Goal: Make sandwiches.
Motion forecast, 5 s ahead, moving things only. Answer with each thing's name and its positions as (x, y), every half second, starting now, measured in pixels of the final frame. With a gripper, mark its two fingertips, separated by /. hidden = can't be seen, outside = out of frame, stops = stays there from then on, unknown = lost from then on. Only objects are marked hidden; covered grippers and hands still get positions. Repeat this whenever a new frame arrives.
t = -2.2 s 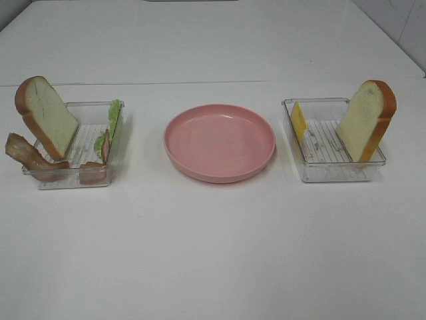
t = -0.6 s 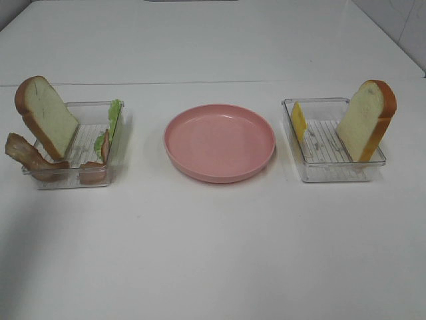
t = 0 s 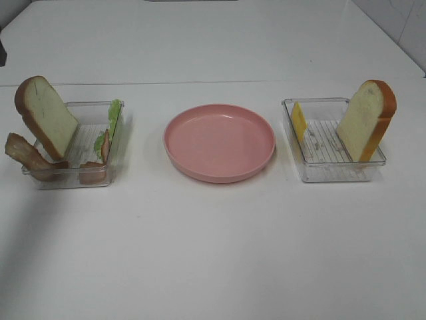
white bread slice: (47, 118) (47, 118) (47, 118) (62, 73) (77, 28) (140, 57) (216, 105) (232, 123) (227, 129) (221, 135) (216, 141)
black robot gripper: outside outside (22, 111)/(62, 106) outside outside outside (220, 102)/(234, 101) (218, 108)/(232, 108) (202, 97)/(228, 98) (183, 82)/(225, 85) (164, 66)/(222, 71)

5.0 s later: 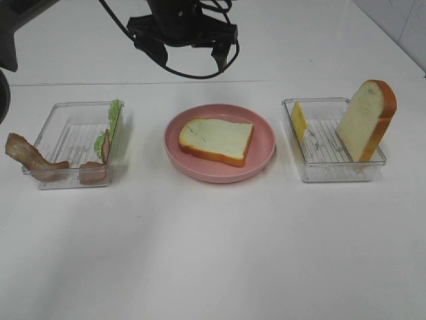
green lettuce leaf: (109, 129) (109, 129) (109, 129) (109, 129) (109, 129) (109, 129) (109, 129) (118, 108) (134, 74) (164, 49) (189, 80)
black robot gripper: (164, 66)/(222, 71) (124, 24)/(187, 24) (73, 65)/(135, 65) (82, 100)/(141, 99) (88, 112)/(142, 112) (94, 124)/(142, 124) (109, 124)/(126, 124) (120, 103)/(125, 104) (130, 69)/(135, 69) (163, 43)/(168, 44) (183, 73)/(188, 73)

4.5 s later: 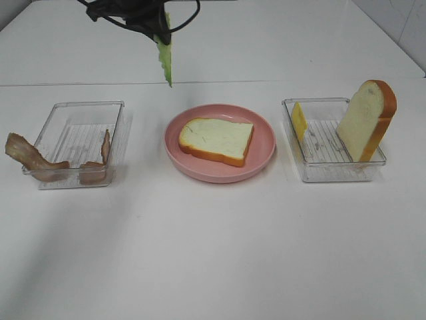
green lettuce leaf: (164, 49) (189, 80) (213, 111) (226, 131) (221, 133) (217, 135) stops
black robot gripper: (163, 43)/(168, 44) (183, 73)/(188, 73) (204, 103)/(209, 103) (208, 117)/(221, 116) (189, 107)/(220, 105) (171, 98)/(219, 93) (135, 70)/(192, 69) (95, 37)/(160, 41) (74, 72)/(143, 76) (54, 108)/(126, 110) (61, 129)/(130, 129)

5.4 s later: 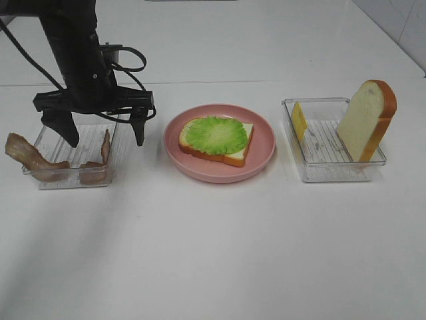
bacon strip: (97, 161) (97, 161) (96, 161) (98, 152) (119, 114) (169, 115) (218, 117) (245, 125) (237, 135) (229, 135) (224, 135)
black robot gripper: (75, 147)/(140, 146) (85, 151)/(141, 149) (103, 153)/(110, 153) (99, 142)/(104, 142) (117, 99)/(122, 98) (165, 100)/(170, 99) (213, 102)/(219, 100) (236, 113)/(241, 112) (218, 130)/(224, 129) (204, 132)/(209, 131) (189, 125)/(205, 125)

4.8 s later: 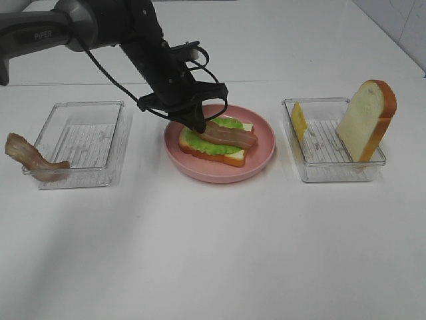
black robot gripper: (198, 132)/(203, 132) (177, 114)/(207, 114) (157, 93)/(207, 93) (139, 59)/(193, 61) (97, 35)/(158, 39) (26, 31)/(93, 34) (17, 71)/(78, 73) (7, 110)/(63, 111) (1, 143)/(49, 144) (7, 151)/(40, 152) (16, 156)/(31, 157)

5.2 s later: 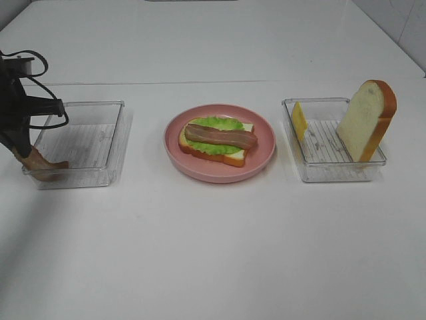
bacon strip: (37, 160) (32, 116) (64, 68) (142, 56) (201, 79) (239, 117) (236, 131) (226, 135) (220, 138) stops
black robot gripper: (22, 157)/(27, 157) (20, 110)/(25, 110) (55, 61)/(61, 60) (138, 49)/(144, 47) (199, 72)/(205, 70) (236, 110)/(242, 108) (223, 128)/(229, 126) (207, 138)/(213, 136) (190, 135)/(227, 126) (167, 90)/(218, 83) (148, 55)/(202, 53)

